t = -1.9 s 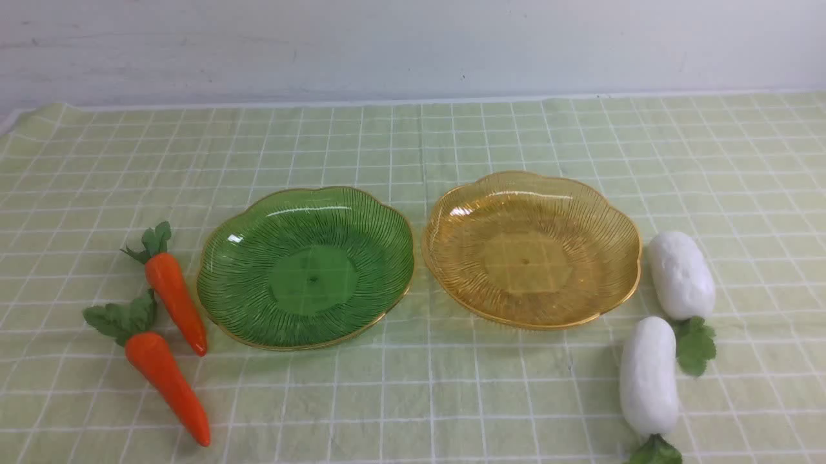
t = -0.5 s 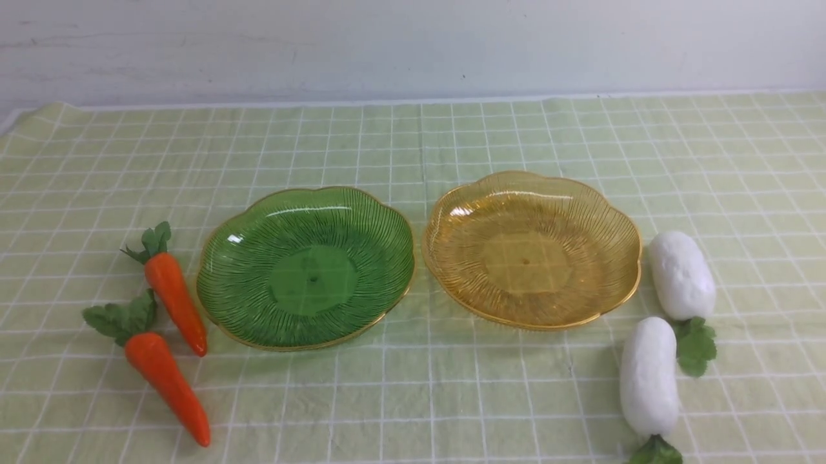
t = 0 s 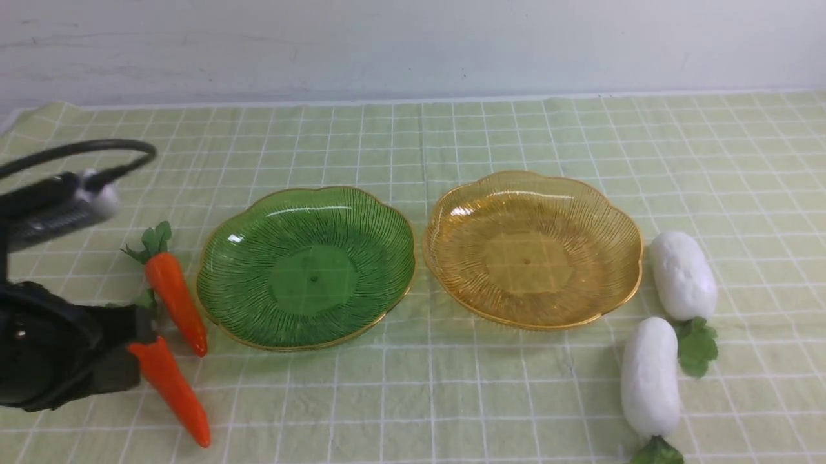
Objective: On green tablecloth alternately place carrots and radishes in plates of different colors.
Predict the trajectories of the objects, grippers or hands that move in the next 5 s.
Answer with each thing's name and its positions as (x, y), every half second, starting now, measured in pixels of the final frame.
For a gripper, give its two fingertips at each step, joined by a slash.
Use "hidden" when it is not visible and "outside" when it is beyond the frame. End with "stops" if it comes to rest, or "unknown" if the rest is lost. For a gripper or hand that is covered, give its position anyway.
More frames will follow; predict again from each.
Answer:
orange carrot with large leaves: (152, 367) (152, 367) (139, 370) (125, 372) (199, 244) (282, 257) (303, 266) (305, 266) (303, 266) stops
orange carrot with small leaves: (170, 287) (170, 287) (179, 285) (188, 282) (188, 282) (188, 282) (188, 282) (188, 282) (185, 283) (179, 285) (173, 286)
white radish with leaves: (650, 391) (650, 391) (650, 391) (650, 391) (650, 391) (661, 365) (609, 252) (555, 232) (533, 237) (530, 238) (527, 240)
robot's left gripper: (129, 370)/(129, 370) (166, 382)/(168, 381) (149, 380)/(205, 364) (122, 392)/(148, 387) (178, 249)/(201, 246) (267, 262)/(290, 260) (186, 227)/(209, 222) (119, 233)/(132, 228) (163, 262)/(208, 244) (162, 252)/(203, 232) (141, 261)/(182, 238)
robot's right gripper: outside outside (791, 381)/(791, 381) (729, 379)/(748, 381) (631, 360)/(696, 365) (636, 363)/(680, 367) (579, 168)/(618, 173) (553, 206)/(596, 212) (571, 198)/(621, 198) (587, 169)/(639, 164) (588, 169)/(639, 165)

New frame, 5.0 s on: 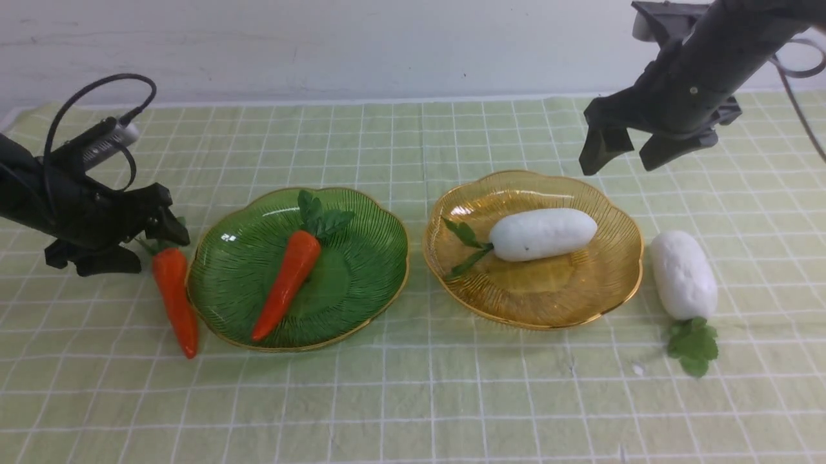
orange carrot with small leaves: (173, 286) (196, 254) (220, 223) (251, 227) (270, 262) stops
white radish with leaves: (684, 296) (684, 296) (684, 296) (684, 296) (688, 292) (683, 267) (594, 245) (575, 258) (565, 266) stops
robot's left gripper: (141, 261)/(182, 238) (155, 280)/(186, 266) (101, 182)/(133, 175) (250, 206)/(278, 211) (226, 190)/(270, 197) (177, 146)/(177, 146) (114, 217)/(114, 217) (95, 214)/(95, 214) (93, 221)/(93, 221) (111, 232)/(111, 232) (21, 325)/(21, 325)
robot's right gripper: (588, 169)/(639, 165) (588, 169)/(640, 165) (619, 174)/(666, 167) (689, 230)/(741, 228) (667, 271)/(727, 270) (671, 221)/(717, 224) (574, 229)/(617, 241) (574, 210)/(626, 218) outside outside outside

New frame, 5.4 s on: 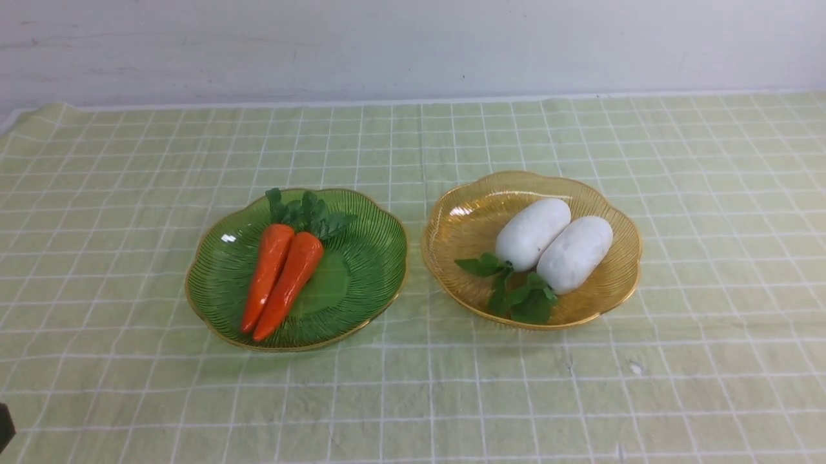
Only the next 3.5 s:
robot's left gripper: outside outside (61, 455)/(61, 455) outside stops

